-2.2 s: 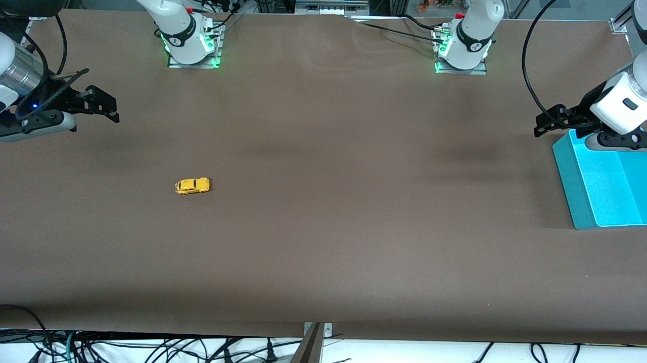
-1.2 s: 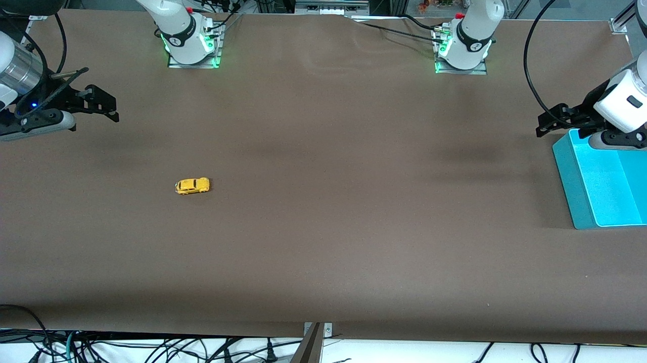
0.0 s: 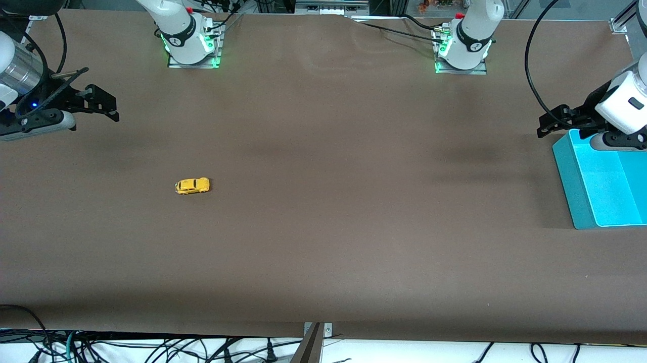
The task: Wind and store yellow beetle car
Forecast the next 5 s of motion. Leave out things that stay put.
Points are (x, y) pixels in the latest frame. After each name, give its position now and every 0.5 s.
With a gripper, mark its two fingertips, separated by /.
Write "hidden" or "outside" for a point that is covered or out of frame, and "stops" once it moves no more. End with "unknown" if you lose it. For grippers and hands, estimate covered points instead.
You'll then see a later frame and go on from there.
robot's right gripper: (76, 127)/(115, 118) (76, 127)/(115, 118) (77, 127)/(116, 118) (77, 127)/(116, 118) (77, 126)/(116, 118) (88, 132)/(125, 124) (113, 149)/(146, 142) (153, 153)/(179, 136) (172, 169)/(183, 142) (188, 189)/(191, 163) (186, 197)/(188, 172)

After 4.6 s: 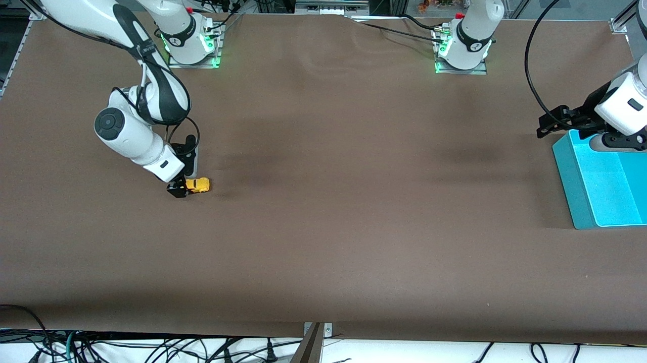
yellow beetle toy car: (192, 186) (192, 186) (192, 186) (192, 188) (184, 189) (176, 190) (165, 190) (157, 189) (148, 188) (138, 187) (130, 186)
robot's right gripper: (190, 192)/(191, 167) (186, 197)/(188, 172) (188, 195)/(190, 179) (188, 193)/(189, 182) (180, 194)/(181, 183) (171, 194)/(173, 183) (159, 194)/(162, 183) (152, 193)/(154, 183) (143, 193)/(145, 182) (132, 191)/(134, 181) (122, 190)/(125, 180)

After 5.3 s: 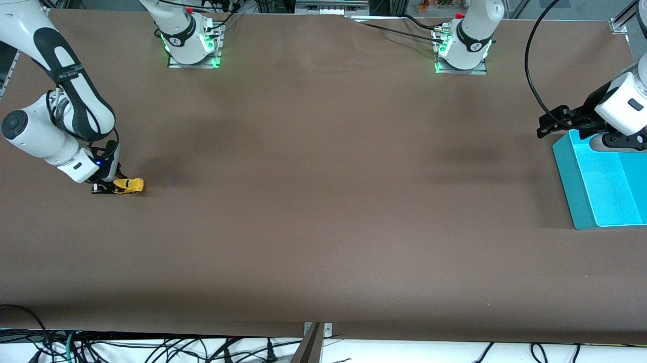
yellow beetle toy car: (127, 186) (202, 201) (277, 216) (389, 240) (500, 264) (567, 277) (592, 281) stops
robot's left gripper: (540, 133)/(579, 135) (540, 133)/(579, 135) (541, 133)/(579, 135) (541, 133)/(579, 135) (541, 133)/(579, 135) (541, 135)/(579, 136) (552, 146)/(590, 150) (570, 162)/(609, 175) (602, 189)/(641, 212) (631, 212)/outside (636, 234)/outside
robot's right gripper: (121, 190)/(124, 179) (122, 194)/(128, 170) (112, 202)/(119, 175) (107, 194)/(124, 165) (110, 180)/(136, 155) (113, 177)/(140, 153) (114, 174)/(142, 151) (109, 170)/(140, 149) (110, 157)/(145, 141) (80, 126)/(118, 115) (79, 122)/(116, 113)

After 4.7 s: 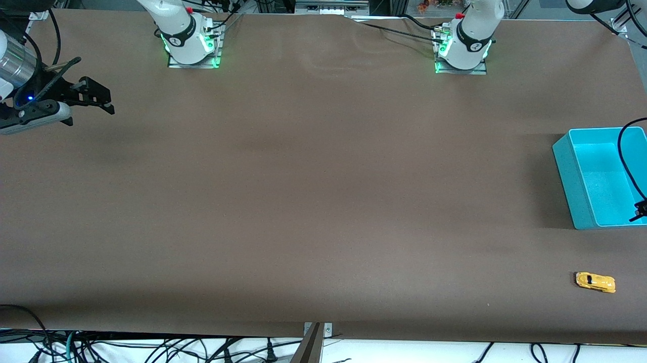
yellow beetle toy car: (595, 282) (595, 282) (595, 282) (595, 282) (595, 282) (595, 282) (595, 282) (594, 279) (594, 280) (617, 289) (631, 287)
robot's left gripper: (633, 221)/outside (640, 246)/outside (620, 250)/(646, 278) (595, 256)/(616, 283) (589, 262)/(610, 288) (586, 263)/(605, 289) (584, 264)/(603, 289) (585, 269)/(599, 288) (588, 272)/(599, 287) (610, 282)/(623, 297) (624, 283)/(637, 300)
robot's right gripper: (73, 122)/(111, 111) (81, 124)/(118, 115) (82, 125)/(120, 116) (73, 125)/(113, 118) (73, 125)/(113, 118) (74, 126)/(113, 120) stops

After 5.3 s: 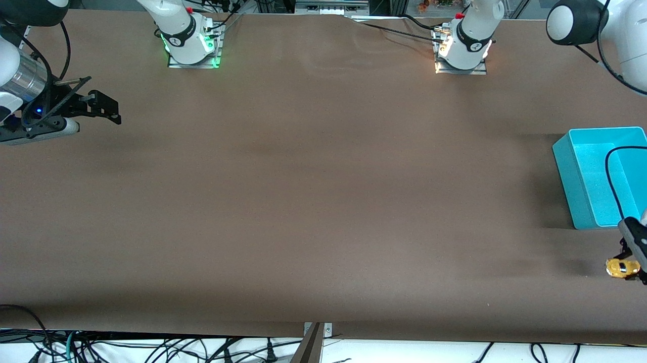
yellow beetle toy car: (626, 269) (627, 241) (628, 213) (622, 193) (604, 186) (600, 186) (600, 188) (600, 188) (600, 188) hidden (600, 188)
robot's left gripper: (618, 259)/(628, 277) (627, 222)/(634, 240) (632, 193)/(638, 210) (616, 182)/(623, 197) (598, 178)/(604, 192) (603, 171)/(611, 196) (625, 174)/(635, 202) (625, 186)/outside (574, 194)/(602, 220) (534, 173)/(572, 184) (541, 141)/(579, 146)

